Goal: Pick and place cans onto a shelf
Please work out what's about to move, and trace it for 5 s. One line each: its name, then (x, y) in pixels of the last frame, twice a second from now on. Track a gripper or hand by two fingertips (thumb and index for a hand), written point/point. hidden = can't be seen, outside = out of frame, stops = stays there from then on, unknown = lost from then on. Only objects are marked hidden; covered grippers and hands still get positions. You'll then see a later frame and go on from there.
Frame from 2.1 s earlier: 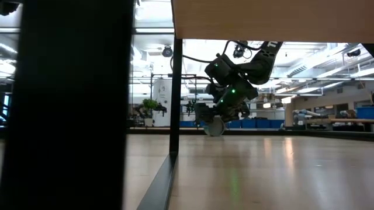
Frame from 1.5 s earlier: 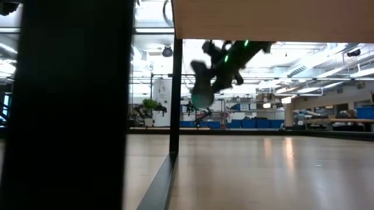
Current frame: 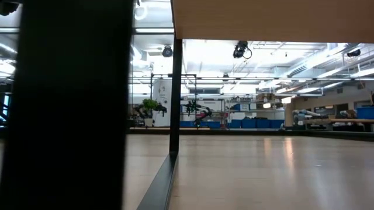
wooden shelf with black metal frame: (126, 88) (126, 88) (126, 88) (148, 88) (198, 89) (238, 91) stops

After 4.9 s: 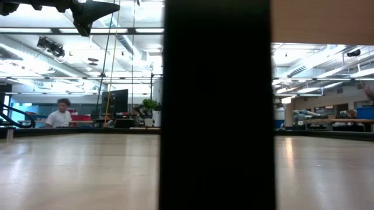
hand on the left: outside outside outside outside outside outside outside outside (365, 127)/(362, 130) (367, 122)/(366, 125) (333, 127)/(330, 131)

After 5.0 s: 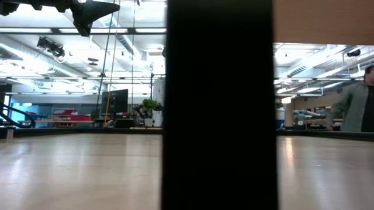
hand on the left: (333, 127)/(330, 131) (300, 97)/(295, 98) (284, 85)/(279, 88) outside outside outside outside outside (65, 59)/(51, 61) (7, 73)/(0, 73) outside
hand on the right: outside outside outside (351, 76)/(344, 80) outside outside outside outside (67, 92)/(60, 94) (19, 93)/(12, 96) outside
robot's left gripper: (119, 7)/outside (119, 7)/outside (119, 6)/outside (119, 6)/outside (119, 6)/outside (119, 6)/outside (119, 6)/outside (119, 6)/outside (119, 6)/outside (125, 6)/outside outside
robot's right gripper: outside outside outside (289, 38)/(289, 38) (293, 44)/(293, 44) (303, 37)/(303, 37) (306, 34)/(305, 34) (303, 37)/(302, 39) stops

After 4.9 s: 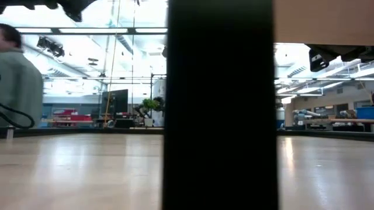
robot's left gripper: outside (97, 25)/(91, 18) (103, 58)/(98, 47) (101, 57)/(90, 46) stops

